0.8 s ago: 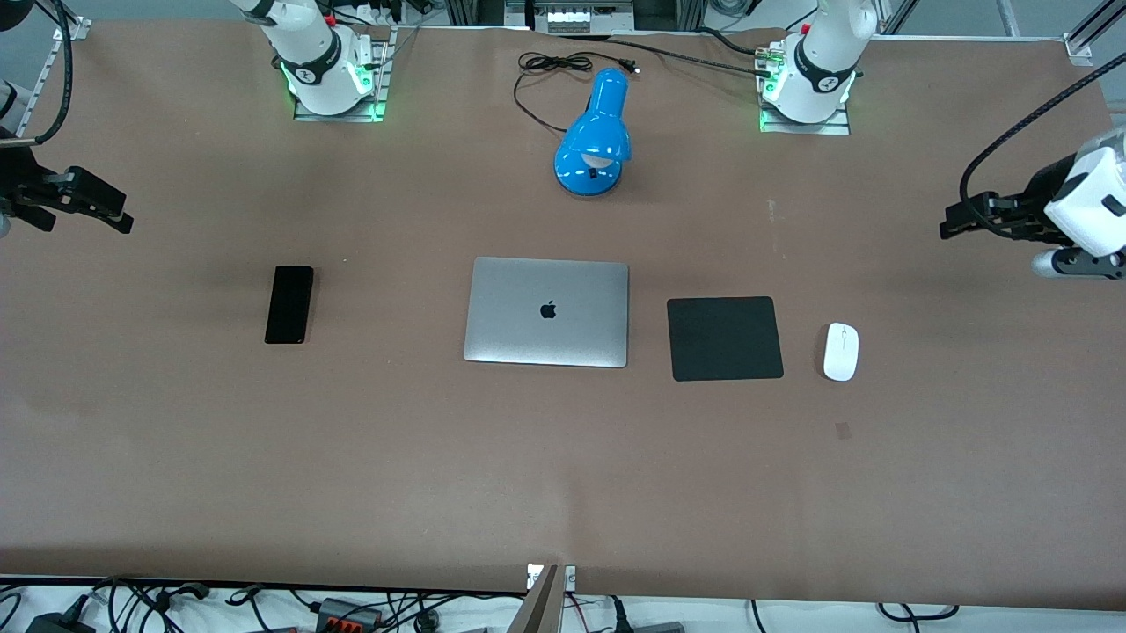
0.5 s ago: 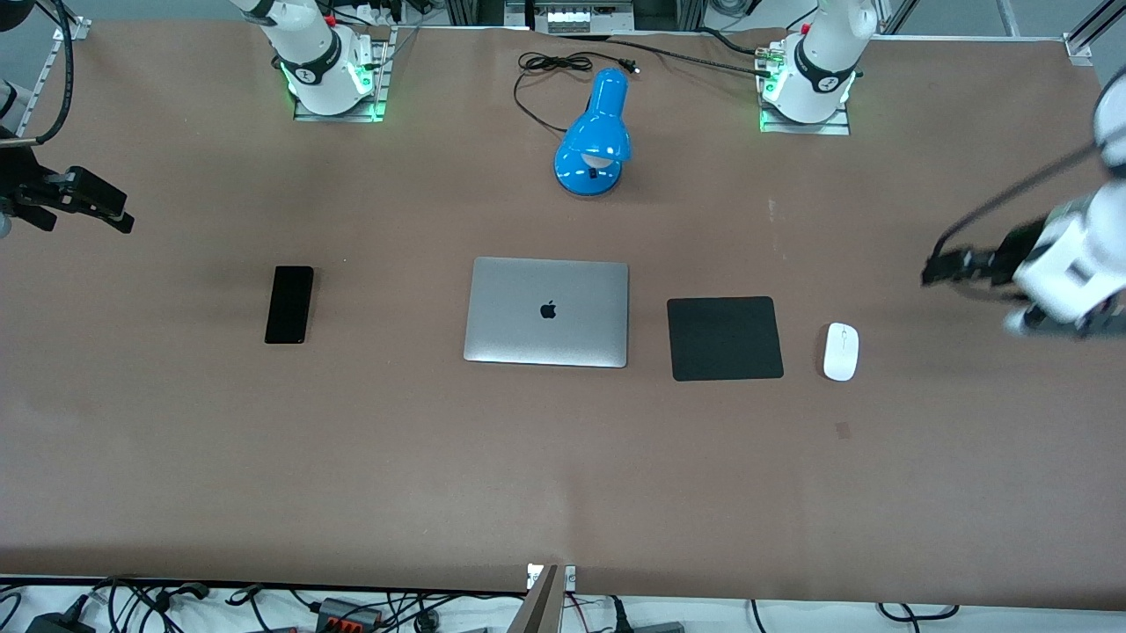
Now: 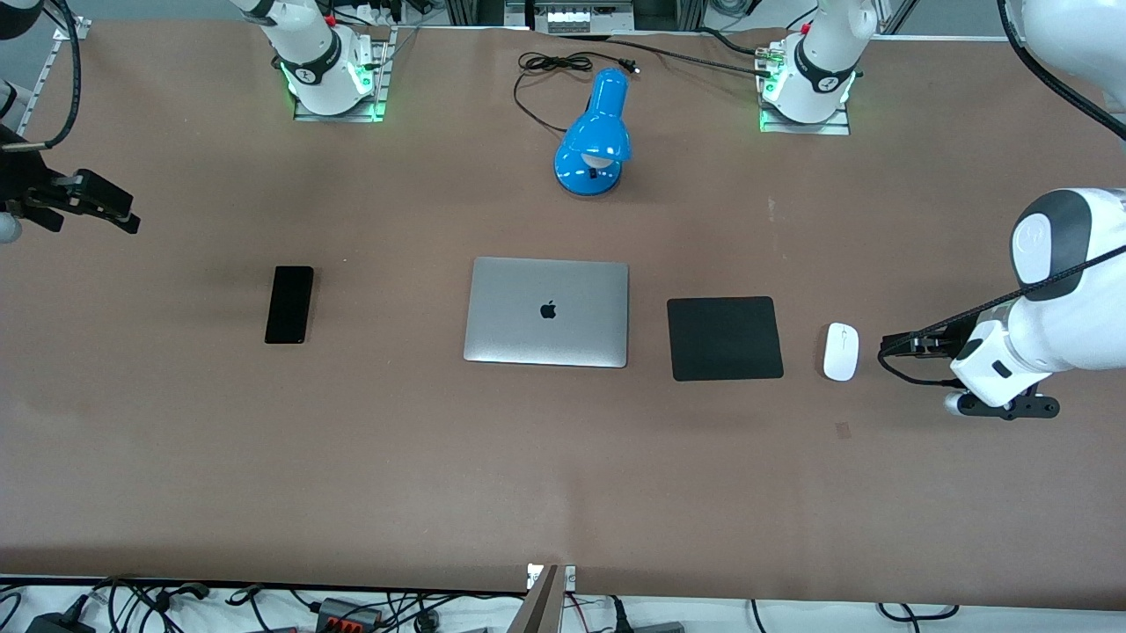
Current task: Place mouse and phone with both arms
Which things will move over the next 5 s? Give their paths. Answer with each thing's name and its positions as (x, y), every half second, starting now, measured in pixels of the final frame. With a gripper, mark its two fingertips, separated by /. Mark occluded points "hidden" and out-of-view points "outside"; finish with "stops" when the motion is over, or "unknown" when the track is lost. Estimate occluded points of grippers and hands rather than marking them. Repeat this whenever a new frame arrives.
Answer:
black smartphone: (290, 304) (290, 304) (290, 304) (290, 304) (290, 304) (290, 304) (290, 304) (294, 305) (311, 309) (381, 308) (423, 302)
white computer mouse: (841, 352) (841, 352) (841, 352) (841, 352) (841, 352) (841, 352) (841, 352) (800, 339) (758, 331) (748, 338) (748, 338)
robot's left gripper: (883, 350)/(938, 352) (877, 363)/(932, 366) (863, 373)/(915, 375) (842, 379)/(891, 387) (829, 367)/(876, 378) (821, 359)/(866, 369) (822, 360)/(852, 367) (806, 348)/(835, 359) (734, 340)/(762, 348) (776, 341)/(824, 350) (914, 315)/(971, 316)
robot's right gripper: (64, 226)/(133, 227) (85, 234)/(151, 234) (178, 291)/(232, 291) (232, 308)/(278, 308) (256, 311)/(299, 313) (264, 310)/(307, 314) (270, 309)/(312, 313) (274, 309)/(309, 312) (287, 314)/(323, 315) (366, 315)/(403, 319) (407, 304)/(443, 308)

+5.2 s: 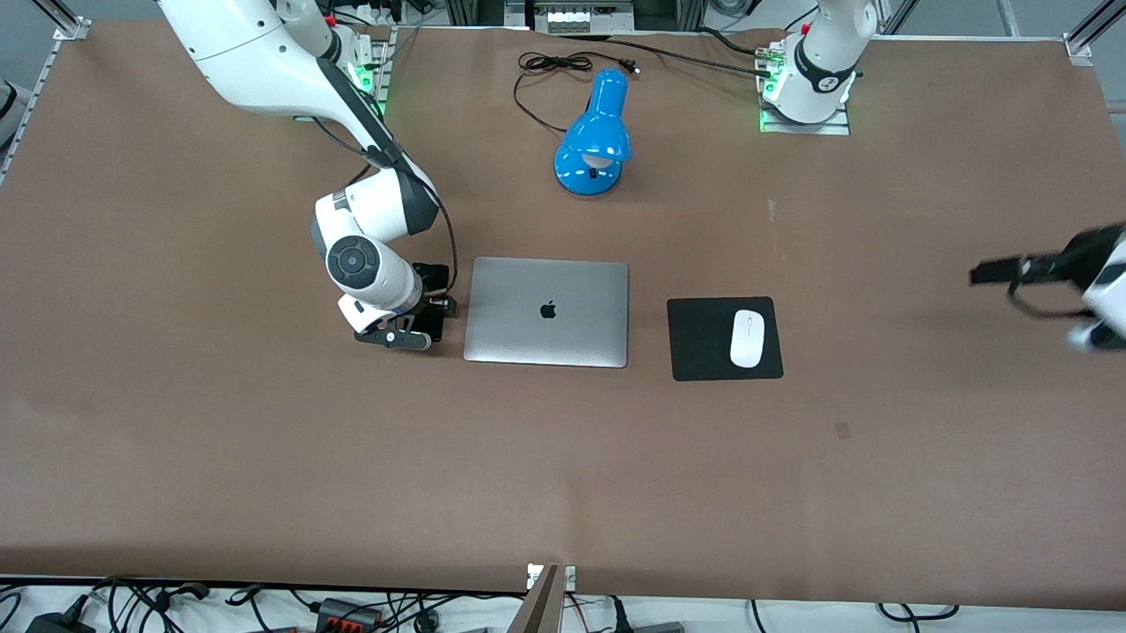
robot's left gripper: (973, 276)/(1036, 274) (950, 231)/(1021, 233) (951, 230)/(1021, 229) stops
robot's right gripper: (407, 306)/(443, 311) (401, 314)/(445, 320) (339, 307)/(394, 313) (208, 313)/(271, 317) (48, 298)/(121, 303) (34, 289)/(108, 290) (66, 250)/(135, 251) (65, 227)/(134, 228) stops

